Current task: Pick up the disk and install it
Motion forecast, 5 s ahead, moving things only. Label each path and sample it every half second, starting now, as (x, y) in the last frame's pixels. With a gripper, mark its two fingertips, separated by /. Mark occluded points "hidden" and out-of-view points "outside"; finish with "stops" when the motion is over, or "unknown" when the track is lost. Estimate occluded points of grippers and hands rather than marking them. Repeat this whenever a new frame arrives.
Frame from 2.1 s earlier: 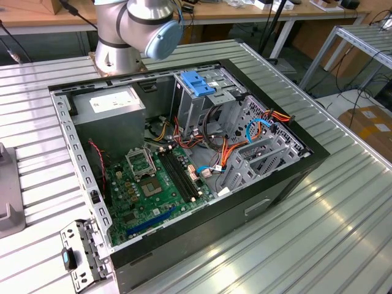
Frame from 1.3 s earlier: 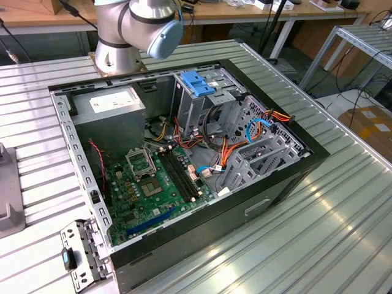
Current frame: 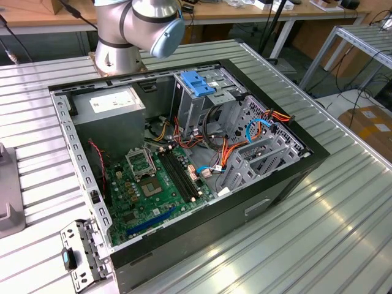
hard disk in blue caddy: hidden hidden hidden hidden (1, 101) (2, 97) (3, 90) (5, 83) (14, 85) (25, 88) (37, 91)
gripper: outside outside outside outside outside outside outside outside outside outside (3, 65)/(6, 83)

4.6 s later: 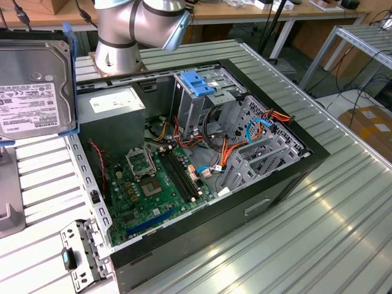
hard disk in blue caddy: (27, 89) (40, 92) (53, 95) (66, 98) (79, 101) (96, 105) (112, 109) (130, 113) (149, 116) (167, 119) (184, 121)
gripper: outside (7, 66)/(10, 84) (23, 70)/(26, 88) (39, 74)/(43, 92) (57, 78)/(62, 97) (73, 82)/(79, 100) (90, 86)/(97, 104) (111, 90)/(118, 108) (129, 93)/(138, 112) (148, 96)/(158, 114) (168, 98)/(178, 116)

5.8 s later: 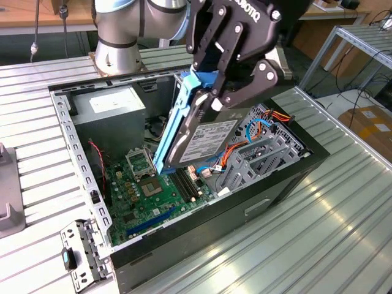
hard disk in blue caddy: (209, 123) (223, 123) (238, 124) (252, 124) (270, 121) (283, 118) (288, 114) (293, 111) (297, 107) (301, 105) (303, 105)
gripper: (196, 100)/(207, 117) (214, 101)/(225, 118) (230, 102)/(242, 119) (249, 103)/(262, 119) (269, 100)/(282, 116) (286, 96)/(299, 111) (297, 92)/(310, 106) (302, 89)/(315, 103) (302, 85)/(314, 98) stops

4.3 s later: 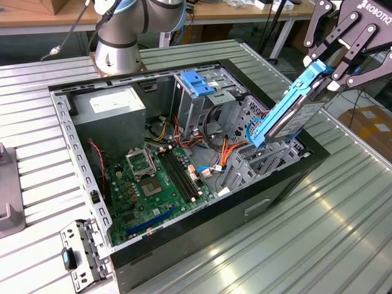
hard disk in blue caddy: (300, 105) (302, 105) (304, 105) (306, 105) (306, 110) (306, 114) (304, 117) (299, 119) (296, 119) (292, 118) (288, 118)
gripper: (301, 83)/(313, 97) (303, 83)/(316, 96) (304, 83)/(317, 96) (307, 83)/(320, 96) (310, 86)/(323, 99) (308, 92)/(321, 105) (305, 96)/(318, 109) (300, 99)/(313, 112) (296, 98)/(308, 111) (291, 97)/(303, 110) (289, 97)/(300, 110)

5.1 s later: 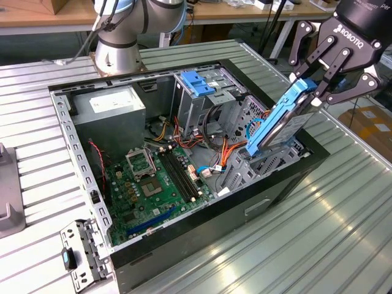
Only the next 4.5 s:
hard disk in blue caddy: (287, 118) (285, 119) (283, 120) (281, 122) (279, 123) (278, 124) (276, 126) (275, 128) (274, 130) (272, 132)
gripper: (288, 97)/(300, 110) (285, 97)/(296, 110) (283, 100)/(294, 112) (281, 102)/(292, 115) (280, 105)/(291, 117) (279, 105)/(290, 118) (278, 107)/(289, 120) (277, 110)/(287, 122) (275, 112)/(285, 125) (274, 115)/(284, 127)

